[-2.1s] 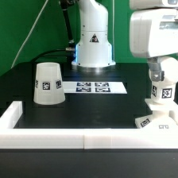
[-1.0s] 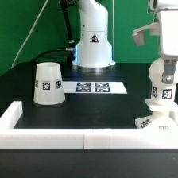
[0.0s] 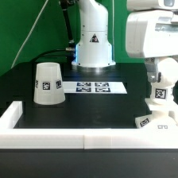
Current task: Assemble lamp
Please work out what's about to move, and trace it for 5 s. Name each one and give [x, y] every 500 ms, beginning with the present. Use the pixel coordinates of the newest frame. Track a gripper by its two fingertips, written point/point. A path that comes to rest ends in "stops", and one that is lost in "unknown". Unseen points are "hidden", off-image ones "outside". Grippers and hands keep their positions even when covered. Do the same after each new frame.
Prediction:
gripper: [157, 81]/[173, 78] [153, 80]/[176, 78] [147, 79]/[176, 79] [151, 80]/outside [156, 79]/outside [160, 79]/outside [154, 79]/outside [152, 81]/outside [157, 79]/outside [160, 80]/[176, 74] [171, 80]/[167, 75]

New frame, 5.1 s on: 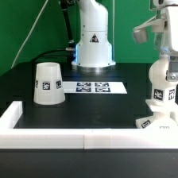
gripper: [172, 80]/[165, 75] [169, 81]/[161, 76] [162, 80]/[163, 76] [156, 80]/[173, 77] [151, 79]/[175, 77] [146, 78]/[176, 78] [147, 78]/[176, 79] [153, 77]/[176, 79] [163, 76]/[176, 80] [159, 76]/outside [153, 78]/outside

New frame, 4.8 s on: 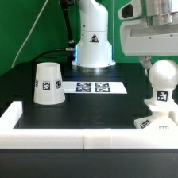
white lamp bulb: [164, 81] [164, 81] [164, 81] [164, 81] [164, 81] [164, 81] [162, 82] [161, 81] [162, 81] [161, 80] [158, 80]
gripper: [155, 77]/outside [150, 77]/outside [150, 77]/outside [154, 78]/outside [162, 80]/[174, 74] [167, 84]/[165, 77] [163, 84]/[162, 78] [152, 83]/[166, 79] [149, 82]/[173, 79] [147, 80]/[176, 79] [144, 79]/[174, 80]

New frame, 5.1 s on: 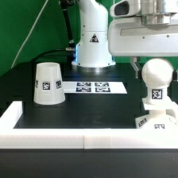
white lamp base: [158, 119] [153, 118] stops
gripper: [144, 79]/[174, 80] [148, 78]/[173, 82] [148, 76]/[176, 81] [146, 68]/[175, 71] [142, 70]/[172, 73] [126, 73]/[156, 75] [93, 71]/[122, 72] [71, 69]/[100, 70] [51, 63]/[78, 65] [49, 62]/[75, 64] [49, 69]/[74, 71]

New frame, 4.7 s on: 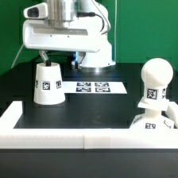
white lamp shade: [49, 84] [49, 84] [49, 84] [49, 83] [72, 79] [96, 62] [108, 56] [120, 53] [138, 49] [156, 44] [153, 58]
gripper: [49, 65]/[75, 67] [49, 70]/[74, 72] [56, 71]/[66, 72] [61, 71]/[62, 71] [80, 68]/[81, 68] [111, 49]/[113, 49] [114, 43]/[116, 43] [135, 26]/[137, 26] [162, 1]/[164, 0] [173, 22]/[175, 22] [171, 46]/[174, 46]

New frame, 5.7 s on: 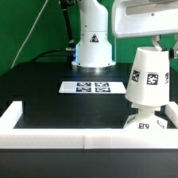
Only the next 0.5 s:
white lamp shade: [150, 78] [149, 84]
gripper: [167, 58]/[169, 58] [154, 53]/outside

